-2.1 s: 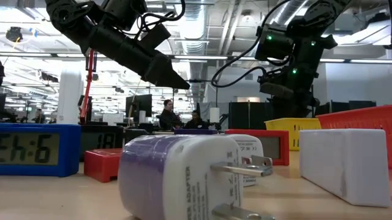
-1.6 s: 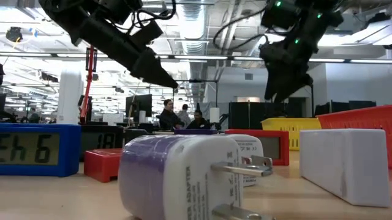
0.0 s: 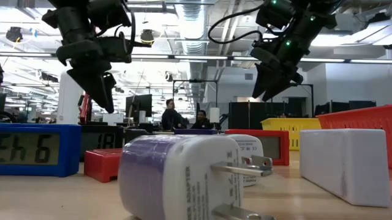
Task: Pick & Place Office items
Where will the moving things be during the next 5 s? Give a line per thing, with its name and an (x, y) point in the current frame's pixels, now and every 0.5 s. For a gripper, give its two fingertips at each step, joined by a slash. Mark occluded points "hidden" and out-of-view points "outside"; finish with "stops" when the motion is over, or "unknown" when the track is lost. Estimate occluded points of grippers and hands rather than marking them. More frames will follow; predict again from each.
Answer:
small white charger plug: hidden hidden hidden hidden hidden hidden hidden hidden (170, 74) (197, 70) (198, 79)
robot's left gripper: (111, 113)/(104, 108) (102, 133)/(98, 130) (95, 134)/(90, 132) (90, 145)/(85, 146) (98, 131)/(95, 129) (99, 133)/(96, 132) (98, 143)/(94, 143) (106, 135)/(102, 135) (178, 77)/(174, 73) (199, 79)/(200, 82) (197, 85)/(200, 88)
robot's right gripper: (254, 97)/(263, 100) (254, 97)/(262, 100) (254, 97)/(262, 100) (254, 97)/(262, 100) (254, 97)/(262, 100) (254, 97)/(262, 100) (254, 97)/(262, 100) (254, 97)/(262, 100) (231, 73)/(235, 76) (218, 58)/(227, 70) (215, 53)/(224, 69)

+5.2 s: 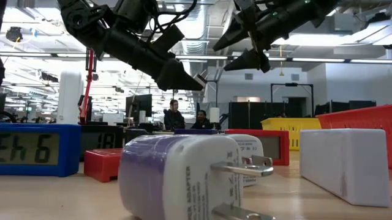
small white charger plug: (198, 83) (198, 81) (196, 88) (195, 88) (196, 86) (198, 89) (214, 101) (254, 110) (285, 118) hidden hidden
robot's left gripper: (197, 85)/(200, 88) (198, 83)/(201, 87) (195, 90)/(197, 93) (194, 90)/(197, 93) (195, 88)/(198, 91) (195, 88)/(198, 91) (184, 92)/(190, 97) (163, 68)/(165, 63) (156, 69)/(157, 63) stops
robot's right gripper: (214, 51)/(224, 69) (214, 59)/(227, 78) (199, 63)/(211, 84) (189, 76)/(203, 95) (191, 78)/(199, 89) (193, 82)/(199, 89) (213, 84)/(218, 90) (272, 83)/(279, 88) (277, 122)/(285, 123) (274, 127)/(282, 127) (273, 130)/(282, 130)

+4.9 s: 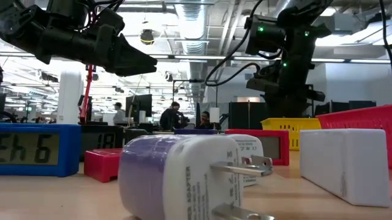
robot's left gripper: (156, 69)/(157, 64) (156, 69)/(157, 64) (156, 69)/(157, 64) (156, 70)/(157, 64) (156, 69)/(157, 64) (156, 69)/(157, 64) (156, 69)/(157, 64) (156, 69)/(157, 64) (153, 81)/(151, 78) (153, 83)/(149, 79) (154, 79)/(151, 74)
robot's right gripper: (273, 130)/(282, 130) (272, 130)/(283, 131) (273, 130)/(282, 131) (271, 128)/(286, 130) (265, 86)/(278, 94) (266, 50)/(271, 67) (262, 29)/(263, 51) (261, 30)/(263, 52) (259, 32)/(261, 53) (255, 31)/(260, 54) (282, 36)/(299, 67)

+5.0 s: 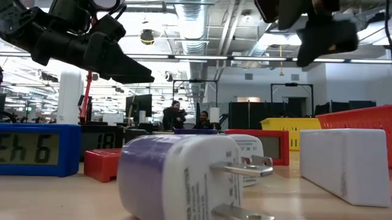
white rectangular power brick: (345, 164) (345, 164) (345, 164) (345, 164) (345, 164) (345, 164) (344, 164) (341, 164) (360, 42) (370, 73) (367, 105)
robot's right gripper: (282, 36)/(299, 67) (290, 58)/(333, 90) (285, 101)/(323, 120) (302, 100)/(337, 116) (290, 88)/(330, 114) (293, 89)/(348, 118) (290, 148)/(348, 168) (309, 156)/(328, 163) (348, 47)/(351, 49) (370, 74)/(367, 76) (378, 121)/(373, 121)

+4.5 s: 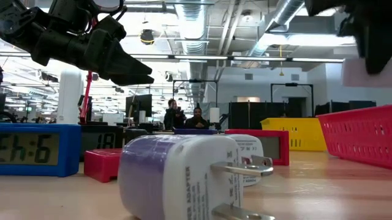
white rectangular power brick: (370, 73) (367, 105) hidden hidden hidden hidden hidden hidden hidden hidden hidden
red digital clock: (257, 147) (257, 147) (257, 147) (257, 147) (257, 147) (257, 147) (257, 147) (257, 147) (254, 124) (249, 85) (195, 28)
robot's left gripper: (153, 80)/(151, 73) (153, 80)/(151, 73) (153, 81)/(151, 72) (153, 80)/(152, 72) (153, 80)/(152, 72) (154, 80)/(152, 71) (153, 80)/(152, 72) (151, 86)/(149, 79) (152, 85)/(149, 78) (152, 83)/(150, 75) (148, 38)/(145, 50)
robot's right gripper: (370, 74)/(367, 76) (378, 121)/(373, 121) (381, 131)/(374, 131) (387, 144)/(380, 143) outside/(377, 141) (338, 80)/(340, 89) (255, 44)/(251, 69) (255, 102)/(245, 111) (263, 149)/(253, 146) (248, 82)/(247, 83) (208, 32)/(210, 34)

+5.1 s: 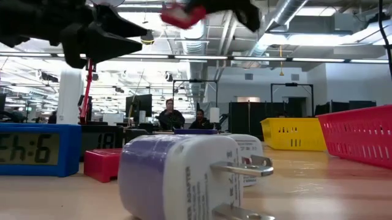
red digital clock: (183, 16) (181, 31) (211, 55) (191, 32) (180, 30) (179, 31) (180, 30) (180, 29) (178, 18) (179, 9) hidden
robot's left gripper: (146, 32)/(142, 47) (164, 25)/(161, 55) (169, 24)/(166, 56) (175, 16)/(177, 45) (178, 25)/(172, 62) (178, 25)/(175, 50) (179, 26)/(177, 37) (178, 28)/(177, 34) (176, 15)/(175, 18) outside outside
robot's right gripper: (188, 15)/(190, 18) (186, 29)/(188, 32) (216, 47)/(218, 50) (190, 33)/(190, 37) (184, 35)/(184, 39) (184, 33)/(184, 37) (184, 33)/(185, 36) (184, 28)/(184, 37) outside/(195, 13) outside outside

